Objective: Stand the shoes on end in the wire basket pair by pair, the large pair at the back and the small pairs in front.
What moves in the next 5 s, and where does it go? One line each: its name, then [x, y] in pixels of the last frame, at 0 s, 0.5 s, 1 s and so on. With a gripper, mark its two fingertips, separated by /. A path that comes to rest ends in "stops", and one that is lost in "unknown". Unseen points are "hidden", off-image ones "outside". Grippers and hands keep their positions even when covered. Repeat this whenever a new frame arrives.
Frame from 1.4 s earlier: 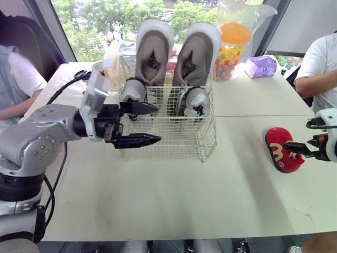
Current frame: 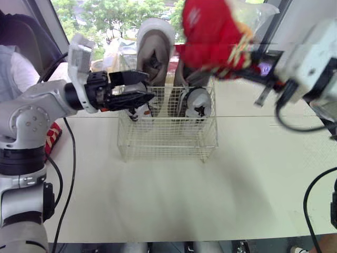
small red sneaker: [216, 40] [190, 86] [184, 91] [186, 88] [186, 77] [184, 62] [193, 86] [201, 110] [202, 122] [197, 128] [198, 128]
left gripper: [150, 75]/[155, 95] [157, 82]/[165, 102] [161, 87]/[166, 95] [161, 94]/[164, 94] [159, 89]/[163, 87] [157, 82]/[161, 79] [149, 91]/[155, 97] [140, 101]/[149, 115] [138, 104]/[148, 121] [140, 102]/[152, 120] [96, 104]/[115, 118]
right gripper: [221, 59]/[218, 71] [206, 81]/[207, 95] [201, 77]/[200, 104] [228, 103]/[226, 107] [221, 92]/[218, 89] [202, 70]/[200, 65] [210, 84]/[208, 87] [217, 99]/[216, 108] [217, 108]/[216, 120] [212, 114]/[211, 126] [216, 104]/[219, 128]

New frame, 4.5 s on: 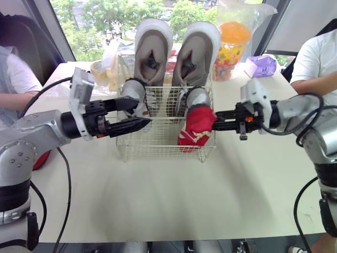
small red sneaker: [38, 145] [38, 145] [38, 145] [38, 145] [64, 129] [96, 109] [129, 89] [127, 90] [128, 102] [131, 115] [134, 127]
left gripper: [140, 102]/[152, 120] [96, 104]/[115, 118] [53, 106]/[79, 115] [31, 131]/[38, 134] [54, 122]/[57, 125] [88, 104]/[90, 107] [122, 86]/[124, 89] [121, 93]/[125, 94] [117, 110]/[127, 113] [122, 125]/[132, 127] [123, 144]/[136, 149]
right gripper: [212, 114]/[211, 126] [216, 104]/[219, 128] [220, 94]/[227, 129] [210, 99]/[222, 136] [209, 100]/[219, 136] [210, 99]/[219, 134] [211, 99]/[218, 132] [202, 100]/[210, 132] [201, 99]/[209, 131] [201, 99]/[211, 131] [202, 98]/[212, 131]

